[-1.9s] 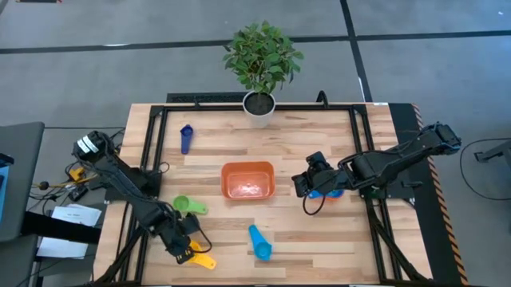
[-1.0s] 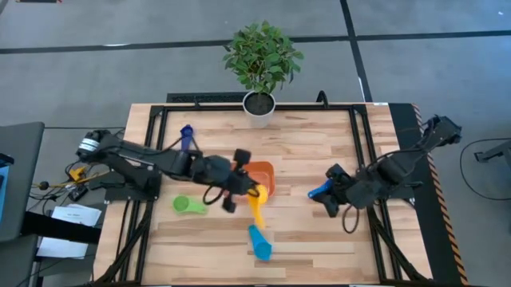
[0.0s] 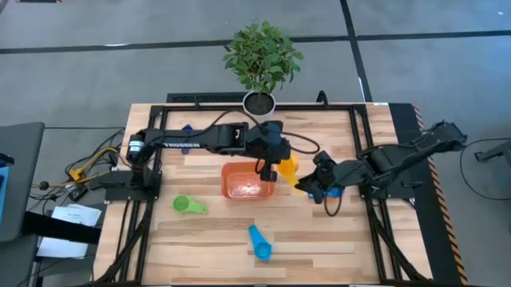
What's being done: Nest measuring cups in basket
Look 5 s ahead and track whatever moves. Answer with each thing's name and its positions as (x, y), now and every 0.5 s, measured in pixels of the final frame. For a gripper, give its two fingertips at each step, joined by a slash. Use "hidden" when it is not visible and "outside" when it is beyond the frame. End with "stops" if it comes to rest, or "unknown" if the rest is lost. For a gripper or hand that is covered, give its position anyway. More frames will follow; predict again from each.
yellow measuring cup: (291, 170) (291, 167) (304, 151) (317, 135) (321, 131) (318, 134) (316, 143) (316, 158) (320, 162) (322, 166) (324, 170)
robot's left gripper: (289, 155)/(289, 155) (290, 152)/(290, 153) (291, 128)/(296, 136) (300, 120)/(306, 123) (314, 126)/(319, 127) (318, 124)/(319, 124) (305, 130)/(305, 130) (318, 155)/(318, 155) (317, 157)/(317, 157) (321, 160)/(321, 160) (322, 165)/(322, 165)
robot's right gripper: (294, 187)/(297, 182) (295, 178)/(296, 178) (313, 145)/(313, 145) (319, 147)/(319, 147) (319, 142)/(320, 142) (318, 143)/(319, 143) (326, 176)/(328, 171) (345, 167)/(348, 167) (346, 164)/(348, 163) (326, 164)/(333, 155) (326, 162)/(332, 158)

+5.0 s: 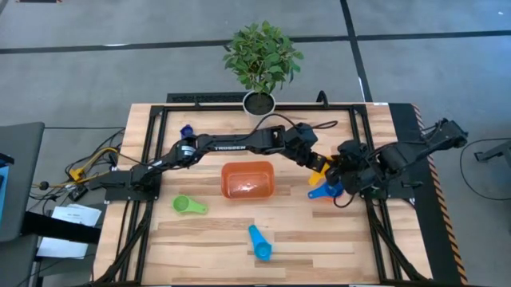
yellow measuring cup: (324, 170) (323, 175) (327, 179) (328, 183) (330, 188) (331, 192) stops
robot's left gripper: (322, 165)/(322, 165) (321, 171)/(321, 171) (323, 172)/(324, 173) (324, 173)/(325, 175) (324, 166)/(325, 167) (321, 163)/(323, 165) (321, 163)/(322, 164) (317, 170)/(318, 172) (295, 178)/(295, 179) (287, 167)/(287, 167) (285, 165)/(285, 165)
robot's right gripper: (326, 162)/(332, 158) (330, 168)/(332, 166) (336, 168)/(336, 167) (346, 166)/(346, 166) (333, 172)/(333, 172) (332, 177)/(332, 177) (333, 177)/(335, 176) (335, 174)/(336, 173) (329, 209)/(330, 208) (340, 218)/(341, 218) (328, 215)/(329, 215)

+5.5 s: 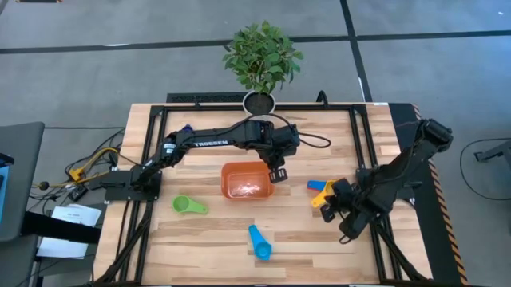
robot's left gripper: (281, 163)/(281, 163) (303, 158)/(303, 158) (310, 171)/(310, 172) (313, 181)/(313, 181) (312, 191)/(312, 191) (311, 189)/(311, 189) (312, 188)/(312, 189) (312, 190)/(312, 191) (312, 192)/(312, 192) (307, 181)/(307, 181) (283, 174)/(283, 174)
robot's right gripper: (324, 197)/(324, 197) (329, 213)/(330, 213) (321, 217)/(322, 217) (312, 207)/(312, 207) (308, 198)/(308, 198) (315, 207)/(315, 207) (323, 210)/(324, 210) (315, 201)/(315, 201) (312, 201)/(312, 201) (315, 182)/(317, 181) (299, 178)/(301, 177)

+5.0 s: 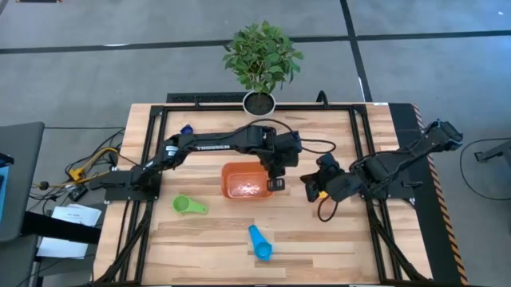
green measuring cup: (188, 205) (188, 205) (188, 205) (188, 205) (189, 207) (191, 210) (193, 212) (205, 214) (226, 200) (255, 198) (267, 196)
robot's left gripper: (283, 174)/(283, 174) (256, 181)/(256, 182) (204, 190)/(205, 191) (170, 196)/(181, 197) (167, 202)/(177, 203) (175, 200)/(176, 200) (179, 202)/(180, 203) (195, 202)/(196, 203) (214, 187)/(214, 188) (250, 184)/(251, 185) (263, 180)/(264, 182)
robot's right gripper: (299, 178)/(301, 177) (304, 173)/(305, 171) (299, 168)/(300, 166) (293, 154)/(294, 152) (289, 151)/(291, 150) (289, 152)/(290, 150) (288, 153)/(290, 152) (286, 170)/(287, 169) (285, 180)/(286, 179) (278, 198)/(280, 194) (271, 211)/(273, 207)

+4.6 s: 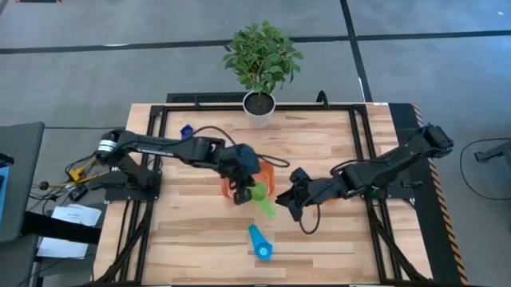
green measuring cup: (262, 198) (268, 195) (274, 176) (297, 159) (298, 155) (294, 154) (289, 155) (287, 163) (285, 168) (282, 170) (296, 175)
robot's left gripper: (256, 183)/(256, 185) (264, 180)/(264, 182) (259, 162)/(261, 167) (284, 152)/(285, 160) (294, 158)/(292, 168) (297, 156)/(297, 156) (289, 160)/(289, 160) (286, 175)/(286, 175) (280, 175)/(280, 175) (277, 178)/(277, 178) (275, 169)/(276, 170)
robot's right gripper: (275, 203)/(277, 199) (271, 211)/(273, 207) (275, 191)/(275, 191) (297, 175)/(297, 175) (295, 172)/(295, 171) (293, 167)/(293, 166) (302, 176)/(303, 172) (305, 156)/(308, 153) (284, 162)/(287, 152) (277, 158)/(277, 154) (299, 164)/(299, 163)

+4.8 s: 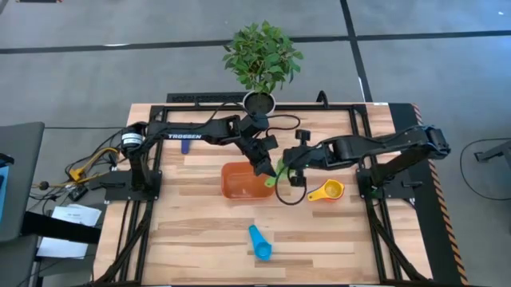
green measuring cup: (281, 171) (319, 182) (327, 189) stops
robot's left gripper: (277, 174)/(277, 175) (274, 164)/(276, 166) (274, 164)/(275, 166) (274, 163)/(275, 165) (272, 163)/(274, 165) (267, 160)/(268, 162) (236, 144)/(238, 148) (227, 156)/(227, 160) (236, 177)/(235, 181) (245, 194)/(245, 198) (253, 214)/(253, 219)
robot's right gripper: (283, 158)/(283, 157) (318, 171)/(318, 170) (333, 181)/(334, 180) (333, 186)/(335, 183) (331, 189)/(336, 185) (336, 189)/(340, 186) (315, 179)/(317, 177) (302, 194)/(304, 193) (280, 201)/(282, 200) (278, 212)/(279, 209) (280, 212)/(280, 210)

